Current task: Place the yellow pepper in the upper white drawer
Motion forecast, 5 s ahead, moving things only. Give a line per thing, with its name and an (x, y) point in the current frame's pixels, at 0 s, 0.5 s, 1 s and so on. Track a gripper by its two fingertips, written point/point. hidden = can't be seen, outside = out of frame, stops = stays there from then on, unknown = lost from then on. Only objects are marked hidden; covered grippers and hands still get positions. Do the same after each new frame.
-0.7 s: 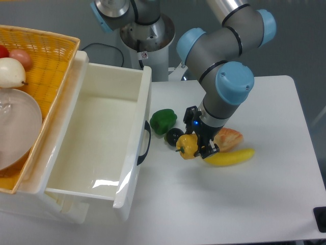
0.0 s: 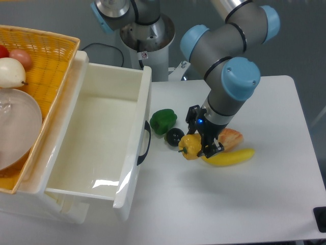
yellow bell pepper: (191, 146) (192, 146) (193, 145) (196, 138) (200, 128) (183, 124) (161, 123) (136, 122) (126, 120) (118, 121) (115, 121)
gripper: (197, 151)/(191, 140) (203, 150)/(195, 139) (200, 149)/(192, 138) (197, 148)/(188, 137) (208, 131)/(197, 121) (192, 126)/(179, 117) (168, 126)/(155, 116) (143, 126)/(129, 116) (135, 123)/(120, 112) (123, 125)/(109, 114) (126, 125)/(112, 114)

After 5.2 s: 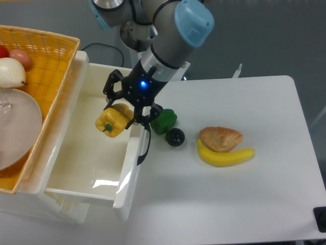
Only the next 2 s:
yellow bell pepper: (114, 120) (108, 119) (107, 120) (111, 142) (114, 145)
gripper: (122, 125)/(109, 113) (117, 125)/(103, 112) (119, 126)/(99, 109) (123, 127)/(97, 104) (130, 120)/(103, 97)

